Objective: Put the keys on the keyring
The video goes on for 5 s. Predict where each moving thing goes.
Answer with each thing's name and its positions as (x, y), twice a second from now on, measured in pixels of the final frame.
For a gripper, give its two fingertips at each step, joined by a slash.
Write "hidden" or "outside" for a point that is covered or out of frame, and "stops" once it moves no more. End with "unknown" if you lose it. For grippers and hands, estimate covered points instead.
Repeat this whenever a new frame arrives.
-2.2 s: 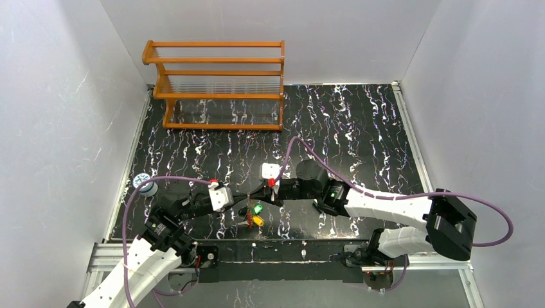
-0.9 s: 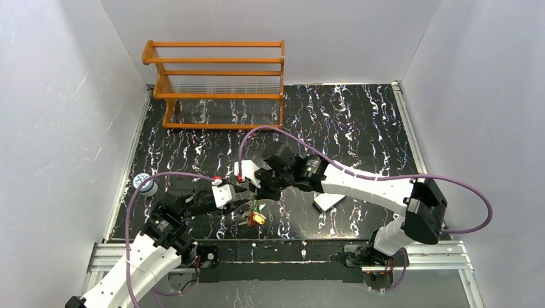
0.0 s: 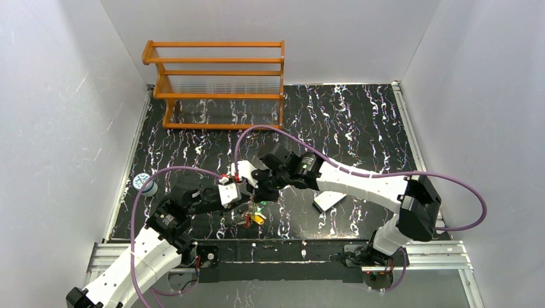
robot's right gripper: (254, 201)/(254, 201) (256, 202)/(257, 189) (250, 200)/(250, 190) (249, 200)/(249, 196) (249, 199)/(249, 199) (246, 198)/(246, 198) (243, 198)/(243, 195) (246, 198)/(247, 186) (251, 200)/(252, 189) (248, 202)/(248, 196) (247, 196)/(247, 191)

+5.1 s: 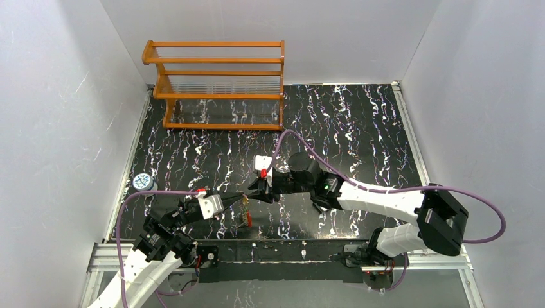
keyring with coloured keys: (246, 212) (245, 212) (244, 213) (246, 213) (252, 213) (259, 212) (260, 211) (260, 211) (255, 211) (250, 211) (248, 210)
robot's right gripper: (247, 196)/(248, 188) (247, 196)/(247, 188) (246, 200)/(246, 190) (244, 197)/(244, 195) (247, 196)/(247, 196) (255, 192)/(255, 192) (254, 199)/(254, 199) (252, 200)/(252, 200) (250, 202)/(250, 198) (255, 203)/(256, 184) (250, 200)/(250, 192)

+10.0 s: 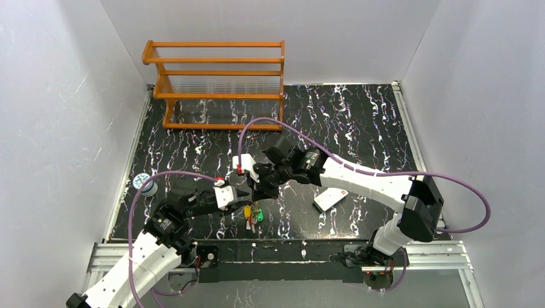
keyring with coloured keys: (253, 214) (252, 213) (250, 212) (250, 212) (249, 213) (247, 214) (246, 212) (247, 208) (248, 205) (254, 200) (256, 198)
robot's left gripper: (250, 196)/(251, 200) (252, 200)/(252, 200) (247, 197)/(247, 197) (246, 196)/(246, 196) (246, 197)/(246, 197) (246, 197)/(246, 197) (246, 197)/(246, 197) (245, 194)/(245, 194) (249, 180)/(249, 180) (243, 154)/(260, 165) (205, 162)/(227, 162)
robot's right gripper: (252, 200)/(252, 200) (251, 201)/(251, 200) (252, 198)/(252, 190) (249, 194)/(249, 194) (249, 197)/(249, 197) (247, 199)/(247, 199) (245, 201)/(244, 192) (257, 202)/(259, 182) (270, 202)/(277, 175) (275, 193)/(286, 169) (317, 152)/(336, 144)

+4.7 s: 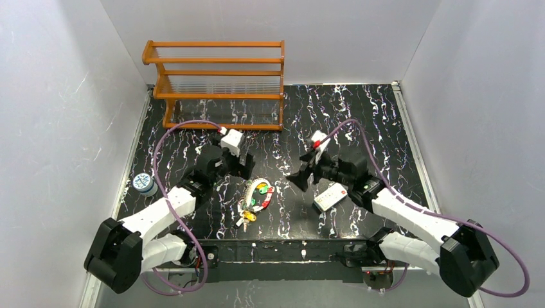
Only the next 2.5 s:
robot's left gripper: (234, 151)/(255, 161) (197, 167)/(220, 166) (194, 173)/(217, 173) (196, 161)/(218, 163) (192, 159)/(215, 159) (191, 160)/(214, 159)
robot's right gripper: (285, 177)/(299, 158) (329, 152)/(351, 149) (340, 164)/(364, 164) (345, 157)/(369, 157) (353, 152)/(376, 154) (353, 152)/(376, 154)

